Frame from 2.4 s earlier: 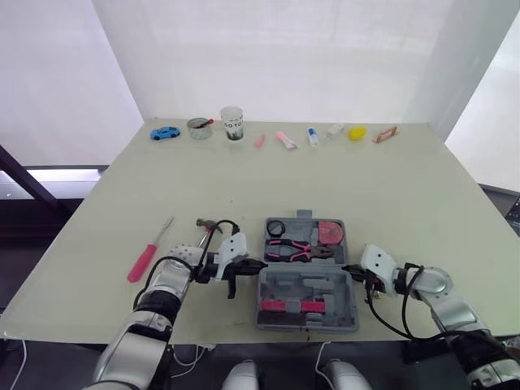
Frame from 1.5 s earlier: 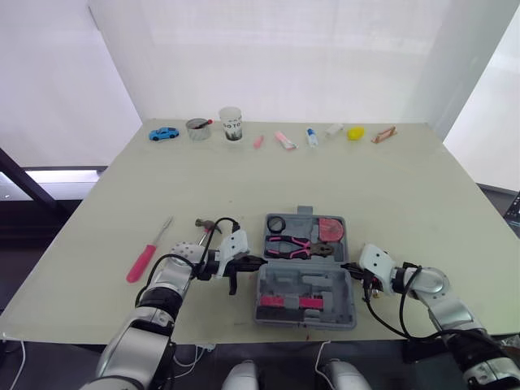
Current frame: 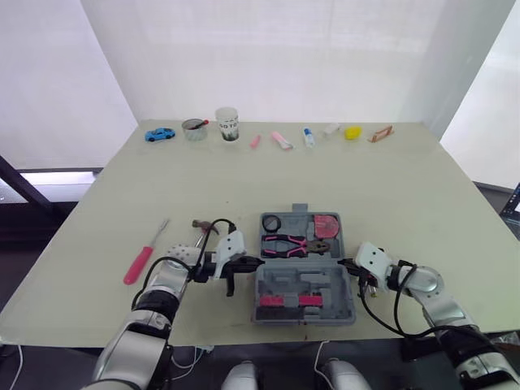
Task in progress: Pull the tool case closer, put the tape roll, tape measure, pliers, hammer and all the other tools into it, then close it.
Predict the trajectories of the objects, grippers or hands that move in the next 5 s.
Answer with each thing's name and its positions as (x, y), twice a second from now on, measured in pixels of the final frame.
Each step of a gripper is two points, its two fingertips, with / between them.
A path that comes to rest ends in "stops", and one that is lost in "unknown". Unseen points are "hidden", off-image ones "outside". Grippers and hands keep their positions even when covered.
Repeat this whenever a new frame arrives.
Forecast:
left gripper: (266, 261)/(266, 263) (263, 261)/(263, 263) (261, 261)/(261, 263) (261, 261)/(261, 263) (261, 261)/(261, 263) (259, 260)/(259, 262) (260, 260)/(260, 262) (261, 261)/(261, 263) (254, 260)/(254, 262) (246, 258)/(246, 260) (230, 258)/(232, 261)
right gripper: (337, 261)/(337, 263) (335, 259)/(335, 262) (333, 258)/(333, 260) (332, 258)/(332, 260) (332, 258)/(332, 260) (330, 258)/(330, 259) (331, 258)/(331, 260) (332, 260)/(332, 261) (339, 259)/(339, 260) (348, 257)/(348, 259) (362, 257)/(360, 261)

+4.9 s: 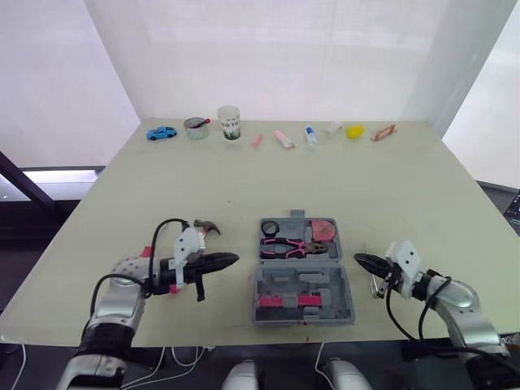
left gripper: (239, 256)/(239, 258) (193, 265)/(205, 272) (147, 274)/(171, 286) (147, 268)/(173, 290) (217, 240)/(231, 280) (233, 239)/(236, 285) (242, 238)/(239, 287) (243, 237)/(238, 286) (242, 237)/(237, 287) (242, 241)/(238, 290) (238, 244)/(234, 295)
right gripper: (354, 255)/(354, 258) (391, 264)/(381, 273) (429, 273)/(409, 288) (431, 270)/(406, 288) (379, 249)/(357, 266) (379, 260)/(363, 270) (377, 268)/(364, 272) (373, 271)/(357, 273) (370, 264)/(354, 274) (366, 249)/(363, 276) (362, 250)/(380, 282)

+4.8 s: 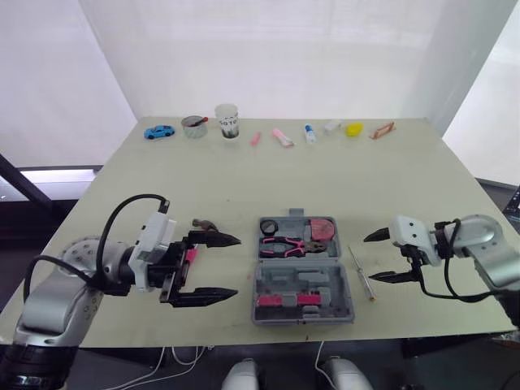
clear tester screwdriver: (362, 274) (362, 274) (364, 274) (369, 274) (383, 273) (391, 275) (378, 280) (373, 270) (372, 268) (373, 268) (352, 265)
left gripper: (241, 243)/(238, 292) (236, 245)/(231, 298) (236, 241)/(233, 294) (237, 237)/(235, 289) (241, 236)/(239, 288) (246, 235)/(243, 286) (254, 232)/(249, 283) (255, 232)/(250, 282) (251, 235)/(246, 286) (247, 236)/(241, 287) (238, 235)/(232, 285)
right gripper: (363, 241)/(368, 277) (360, 263)/(391, 286) (358, 272)/(383, 281) (364, 270)/(373, 275) (379, 270)/(383, 275) (388, 273)/(388, 278) (373, 277)/(371, 281) (367, 266)/(360, 271) (381, 264)/(361, 272) (376, 261)/(363, 267) (350, 260)/(345, 264)

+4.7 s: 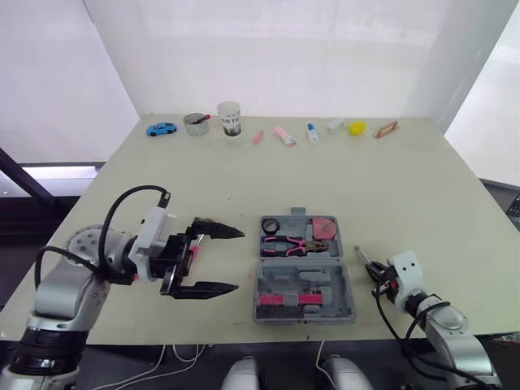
clear tester screwdriver: (374, 268) (337, 263) (301, 258) (297, 267) (291, 271) stops
left gripper: (245, 236)/(239, 287) (233, 235)/(228, 284) (220, 234)/(217, 282) (208, 241)/(205, 287) (207, 241)/(204, 287) (208, 241)/(205, 288) (209, 241)/(206, 288) (206, 241)/(204, 288) (205, 244)/(203, 290) (196, 240)/(202, 280) (147, 257)/(171, 275)
right gripper: (371, 262)/(366, 266) (335, 259)/(331, 263) (299, 257)/(297, 261) (299, 265)/(297, 271) (289, 268)/(289, 274) (290, 268)/(289, 274) (297, 267)/(297, 272) (300, 268)/(299, 272) (297, 271)/(296, 275) (294, 259)/(293, 262) (389, 251)/(379, 260)

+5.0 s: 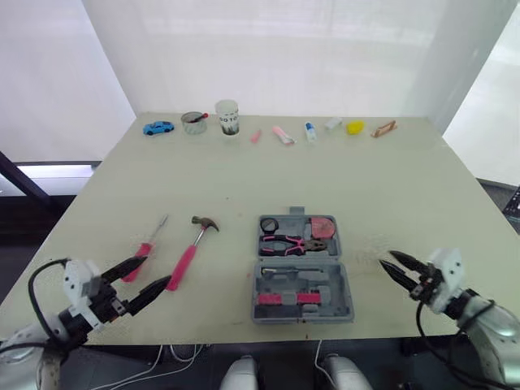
pink-handled hammer: (191, 252) (191, 253) (193, 253) (194, 252) (197, 251) (202, 249) stops
left gripper: (147, 257)/(171, 275) (117, 266)/(147, 278) (135, 242)/(169, 251) (171, 231)/(204, 236) (196, 222)/(222, 232) (212, 224)/(216, 227) (214, 222)/(218, 224) (222, 215)/(224, 217) (222, 210)/(228, 214) (204, 220)/(228, 229) (206, 223)/(225, 232)
right gripper: (389, 251)/(379, 260) (441, 271)/(414, 286) (427, 251)/(408, 276) (386, 217)/(373, 250) (362, 210)/(353, 249) (362, 211)/(353, 249) (370, 210)/(360, 246) (370, 216)/(360, 253) stops

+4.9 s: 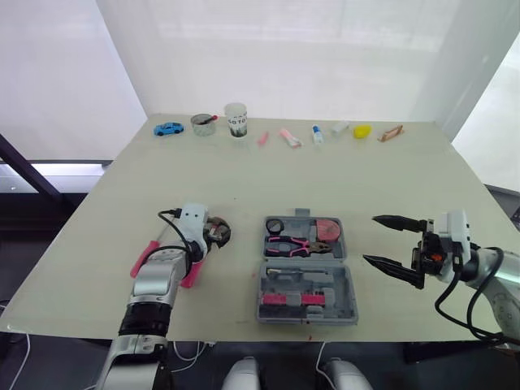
pink-handled hammer: (202, 251) (201, 250) (199, 250) (200, 258) (200, 265) stops
left gripper: (206, 223)/(225, 232) (206, 224)/(223, 232) (206, 226)/(221, 233) (206, 233)/(221, 239) (206, 238)/(222, 244) (203, 240)/(226, 247) (201, 242)/(221, 248) (203, 243)/(217, 247) (204, 243)/(216, 246) stops

